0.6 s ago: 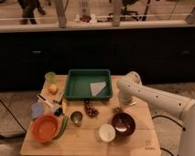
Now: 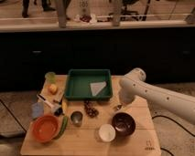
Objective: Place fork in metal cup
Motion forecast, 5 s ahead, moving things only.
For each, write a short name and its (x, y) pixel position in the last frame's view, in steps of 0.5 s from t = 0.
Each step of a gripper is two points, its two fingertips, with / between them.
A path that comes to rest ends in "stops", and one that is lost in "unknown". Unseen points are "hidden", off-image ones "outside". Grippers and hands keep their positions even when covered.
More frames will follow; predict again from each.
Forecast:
metal fork: (123, 104) (120, 105) (116, 106) (112, 107) (109, 108) (105, 108) (102, 109) (98, 110) (94, 111) (91, 112) (90, 114)
robot's right gripper: (123, 106)/(122, 106) (118, 106)/(117, 105) (112, 105)/(111, 104) (106, 103)/(104, 103) (101, 103)/(100, 102) (97, 104)/(96, 103) (96, 106)/(95, 105) (95, 108)/(93, 107) (93, 110)/(92, 110) (91, 113)/(90, 112) (90, 116)/(89, 115)

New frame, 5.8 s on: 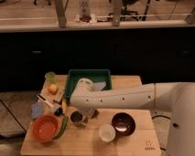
metal fork: (87, 117) (86, 117) (85, 118) (84, 118) (81, 119) (78, 120) (76, 116) (75, 114) (76, 112) stops
robot's right gripper: (88, 118)/(86, 118) (87, 119)/(85, 118) (86, 119)/(85, 119) (85, 120)/(84, 119) (85, 119)/(83, 119) (80, 120)/(78, 120) (76, 119)/(75, 119) (75, 118)/(74, 118) (77, 117)/(75, 117) (77, 116)/(76, 116) (83, 116)/(71, 115)

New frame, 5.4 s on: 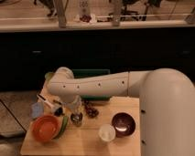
metal fork: (77, 111) (87, 118) stops

